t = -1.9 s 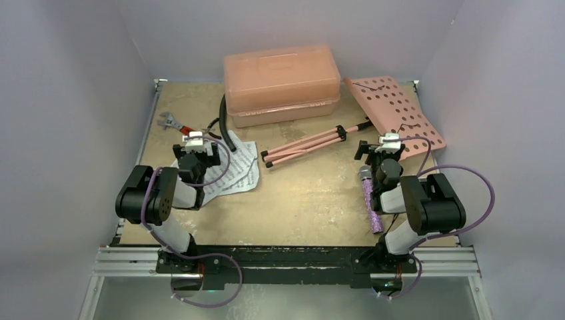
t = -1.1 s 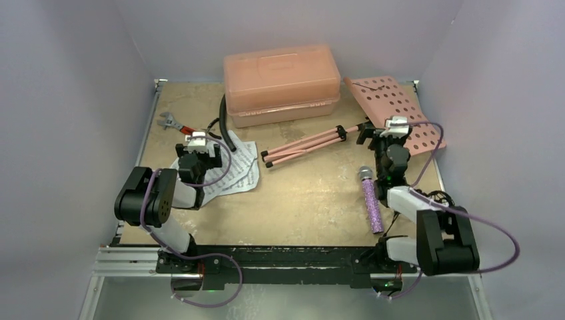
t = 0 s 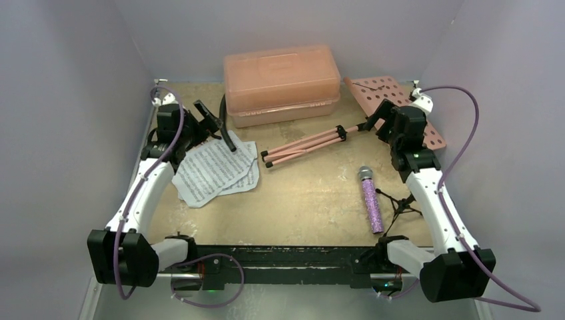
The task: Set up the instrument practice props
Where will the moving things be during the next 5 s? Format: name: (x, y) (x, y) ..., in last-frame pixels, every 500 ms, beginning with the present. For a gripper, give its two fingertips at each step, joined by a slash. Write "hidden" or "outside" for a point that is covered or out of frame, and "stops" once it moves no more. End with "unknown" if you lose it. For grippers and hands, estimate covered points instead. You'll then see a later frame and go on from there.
robot's left gripper: (202, 136)/(221, 122) (249, 145)/(266, 134) (284, 141)/(305, 147) (285, 151)/(303, 164) (282, 155)/(294, 166) (286, 160)/(289, 164) (296, 177)/(298, 178) (294, 147)/(311, 163) (289, 140)/(306, 156) (296, 151)/(310, 162) (307, 165)/(315, 172)
robot's right gripper: (373, 117)/(396, 131) (365, 128)/(387, 142) (350, 128)/(369, 141) (342, 128)/(359, 144) (338, 130)/(355, 145) (343, 120)/(361, 135) (345, 121)/(363, 135) (348, 118)/(368, 131) (366, 121)/(388, 135) (370, 124)/(391, 139) (360, 132)/(378, 147)

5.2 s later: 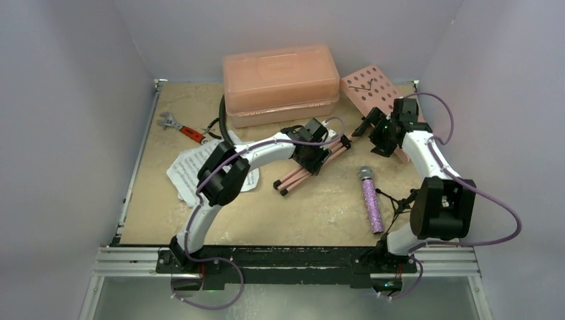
pink music stand: (368, 127) (368, 129) (368, 130) (368, 131) (375, 117) (384, 91) (370, 67) (343, 57) (330, 61) (321, 69) (306, 93)
robot's left gripper: (309, 168)/(318, 174) (311, 172)/(320, 178) (312, 173)/(321, 179) (313, 174)/(322, 180) (318, 177)/(327, 183) (330, 167)/(338, 173) (322, 154)/(331, 160) (317, 145)/(325, 151) (314, 144)/(321, 152) (312, 153)/(319, 161) (310, 165)/(311, 167)
robot's right gripper: (355, 134)/(372, 150) (345, 134)/(359, 149) (346, 136)/(355, 146) (349, 141)/(351, 143) (356, 138)/(359, 140) (367, 114)/(370, 117) (347, 92)/(350, 94) (323, 82)/(326, 81) (313, 94)/(317, 90) (311, 111)/(314, 106) (308, 128)/(311, 122)

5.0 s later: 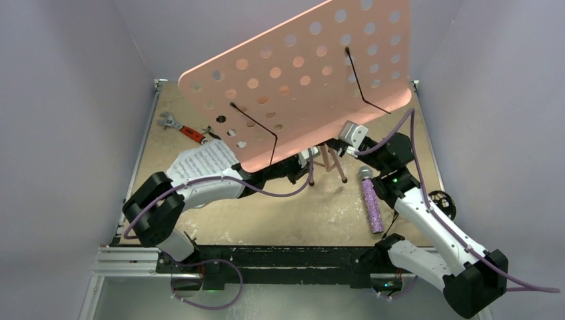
pink music stand: (306, 93) (308, 95) (312, 95) (313, 99) (306, 111) (310, 106) (316, 95) (323, 84) (320, 80) (310, 80) (301, 81)
robot's left gripper: (310, 165)/(311, 167) (310, 168)/(311, 170) (308, 168)/(312, 175) (306, 153)/(311, 159) (308, 154)/(312, 160) (313, 149)/(317, 155) (315, 148)/(316, 150) (311, 143)/(312, 146) (303, 141)/(304, 143) stops
robot's right gripper: (307, 128)/(311, 122) (309, 130)/(312, 124) (309, 132)/(313, 126) (310, 132)/(313, 127) (306, 137)/(309, 133) (309, 133)/(312, 129) (311, 127)/(314, 123) (312, 120)/(316, 117) (304, 115)/(308, 112) (299, 117)/(306, 111) (296, 120)/(308, 107)

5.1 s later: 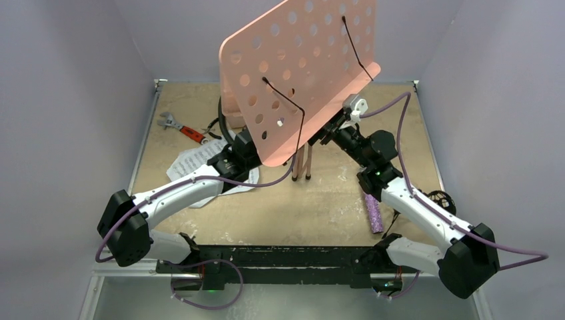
pink music stand: (298, 81) (293, 78) (292, 79) (298, 75) (300, 73) (295, 71) (290, 68) (287, 66) (286, 65) (287, 65) (295, 76)
robot's left gripper: (302, 142)/(304, 144) (300, 140)/(302, 142) (298, 138)/(303, 144) (301, 136)/(303, 138) (300, 136)/(301, 137) (300, 135)/(301, 137) (297, 132)/(298, 134) (294, 132)/(296, 133) (294, 131)/(296, 132) (295, 131)/(296, 132) (297, 144)/(298, 145)
robot's right gripper: (296, 118)/(310, 104) (300, 103)/(300, 102) (300, 103)/(300, 102) (302, 101)/(303, 100) (304, 100)/(304, 99) (302, 98)/(303, 97) (298, 93)/(298, 93) (295, 91)/(296, 91) (296, 90)/(296, 90) (296, 89)/(296, 88) (301, 106)/(302, 105)

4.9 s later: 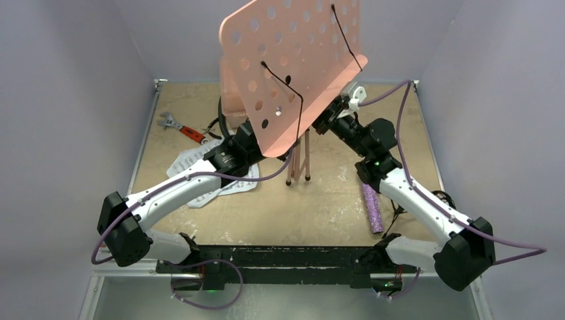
pink music stand: (292, 72) (302, 87) (302, 87) (301, 85) (296, 82) (299, 84) (302, 88) (302, 92) (296, 87) (297, 81) (297, 80)
robot's left gripper: (296, 139)/(297, 140) (302, 149)/(303, 150) (300, 147)/(301, 149) (300, 147)/(302, 149) (299, 145)/(301, 147) (299, 145)/(301, 148) (299, 147)/(301, 149) (299, 149)/(301, 152) (296, 148)/(298, 150) (290, 147)/(292, 150) (276, 159)/(276, 159)
robot's right gripper: (299, 100)/(300, 100) (306, 115)/(309, 112) (301, 118)/(311, 106) (295, 117)/(311, 100) (291, 113)/(303, 98) (290, 115)/(303, 99) (289, 116)/(297, 105) (287, 116)/(289, 112) (285, 112)/(288, 109) (286, 109)/(289, 106) (294, 103)/(297, 100)

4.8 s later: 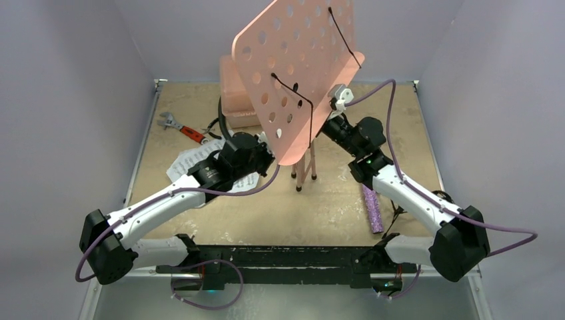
pink music stand: (298, 80) (297, 80) (300, 76) (304, 74) (304, 71) (293, 71) (289, 72) (297, 79) (302, 81) (299, 72) (281, 81)
robot's left gripper: (278, 156)/(278, 156) (284, 152)/(291, 162) (297, 145)/(308, 157) (302, 145)/(303, 146) (295, 143)/(296, 143) (293, 145)/(294, 145) (293, 147)/(294, 147) (294, 154)/(294, 154) (298, 158)/(298, 159) (295, 156)/(296, 157) (288, 178)/(288, 178)
robot's right gripper: (291, 107)/(294, 103) (294, 103)/(297, 100) (295, 101)/(299, 98) (298, 97)/(301, 94) (294, 92)/(297, 89) (288, 93)/(291, 90) (287, 96)/(290, 92) (292, 107)/(295, 103) (306, 119)/(314, 111) (311, 116)/(322, 104) (315, 113)/(328, 101)

